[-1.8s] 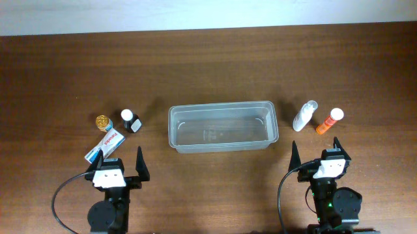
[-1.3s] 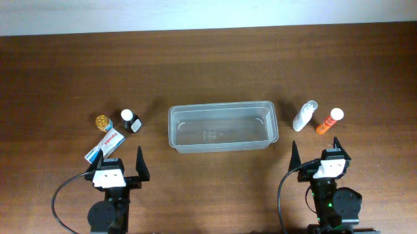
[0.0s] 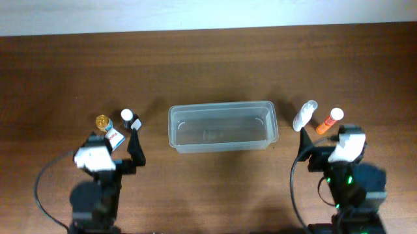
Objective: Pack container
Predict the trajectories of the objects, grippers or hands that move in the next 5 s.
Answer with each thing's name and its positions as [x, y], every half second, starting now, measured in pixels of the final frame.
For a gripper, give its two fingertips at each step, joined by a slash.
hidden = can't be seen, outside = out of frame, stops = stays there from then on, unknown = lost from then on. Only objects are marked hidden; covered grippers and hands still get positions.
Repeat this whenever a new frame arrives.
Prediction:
white spray bottle: [305, 116] [305, 116] [305, 116] [305, 116] [305, 116] [306, 116] [290, 112] [274, 113] [267, 122] stops
robot's left gripper: [96, 135]/[133, 132] [110, 113]/[144, 109] [116, 112]/[150, 108] stops
robot's right gripper: [303, 131]/[339, 129] [301, 112]/[337, 113] [292, 103]/[324, 104] [289, 107]/[315, 108] [303, 108]/[313, 109] [306, 109]/[310, 109] [301, 94]/[305, 94] [265, 105]/[269, 104] [264, 114]/[270, 113] [261, 116]/[278, 112] [315, 76]/[348, 82]

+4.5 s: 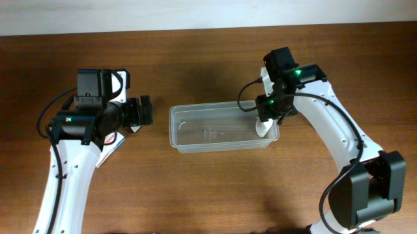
orange tube with white cap: hidden [330, 122] [330, 122] [330, 122] [331, 122] [328, 124] [315, 114] [284, 122] [276, 127] [273, 129] [271, 130]
robot's right gripper: [261, 116]/[278, 112] [315, 76]/[348, 82] [322, 112]/[350, 121] [324, 117]/[337, 121] [328, 118]/[334, 120] [326, 121]/[331, 122] [317, 113]/[323, 113] [283, 121]/[289, 120] [276, 123]/[281, 122] [273, 129]/[278, 128] [266, 133]/[279, 130]

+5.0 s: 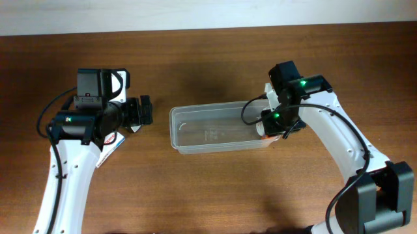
dark bottle with white cap: [131, 122] [131, 122] [131, 122] [131, 122] [131, 122] [128, 122] [129, 122] [136, 110] [174, 97] [231, 112] [246, 120]
robot's left gripper: [116, 111]/[150, 108] [116, 111]/[150, 108] [116, 110]/[150, 107] [96, 100]/[130, 93] [114, 116]/[135, 111] [121, 118]/[133, 115] [124, 120]/[132, 117] [124, 120]/[132, 118] [173, 82]/[182, 84] [233, 107]/[241, 111] [244, 115]/[251, 118]
robot's right gripper: [266, 133]/[279, 130] [265, 134]/[281, 130] [307, 97]/[342, 100] [317, 118]/[349, 128] stops

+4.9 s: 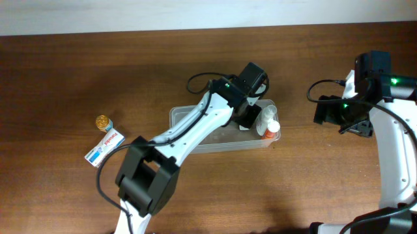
robot's left gripper: [243, 115]/[250, 119] [240, 112]/[256, 121] [208, 85]/[239, 99] [76, 92]/[112, 79] [86, 127]/[116, 114] [98, 131]/[117, 123] [102, 131]/[113, 126] [101, 122]/[113, 117] [173, 92]/[187, 93] [213, 109]/[226, 110] [224, 116]/[236, 117]

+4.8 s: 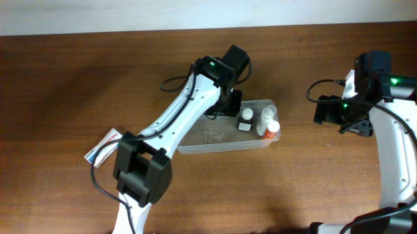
dark bottle with white cap: [245, 120] [248, 120] [251, 119] [253, 116] stops
robot's left gripper: [220, 114]/[233, 114] [229, 124]/[240, 125] [227, 125]/[242, 127] [224, 127]/[241, 128] [196, 93]/[219, 93] [90, 98]/[116, 85] [87, 120]/[114, 115] [69, 153]/[108, 144] [86, 146]/[118, 148] [96, 143]/[125, 148] [105, 148]/[124, 151]

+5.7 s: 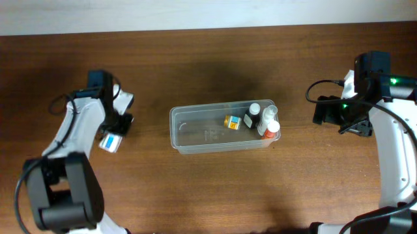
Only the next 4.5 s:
white Panadol box: [115, 133] [183, 119] [205, 127] [200, 136] stops
robot's left gripper: [115, 134]/[123, 136] [184, 104]/[190, 110] [208, 120]/[215, 129] [199, 102]/[218, 127] [109, 84]/[146, 87] [76, 95]/[112, 85] [88, 112]/[125, 107] [95, 153]/[134, 152] stops
robot's right gripper: [315, 120]/[346, 129] [315, 120]/[346, 129] [315, 120]/[346, 129] [315, 120]/[346, 129] [314, 106]/[345, 112] [295, 85]/[329, 84] [307, 107]/[344, 107] [322, 142]/[361, 149] [320, 147]/[359, 156] [320, 147]/[359, 156]

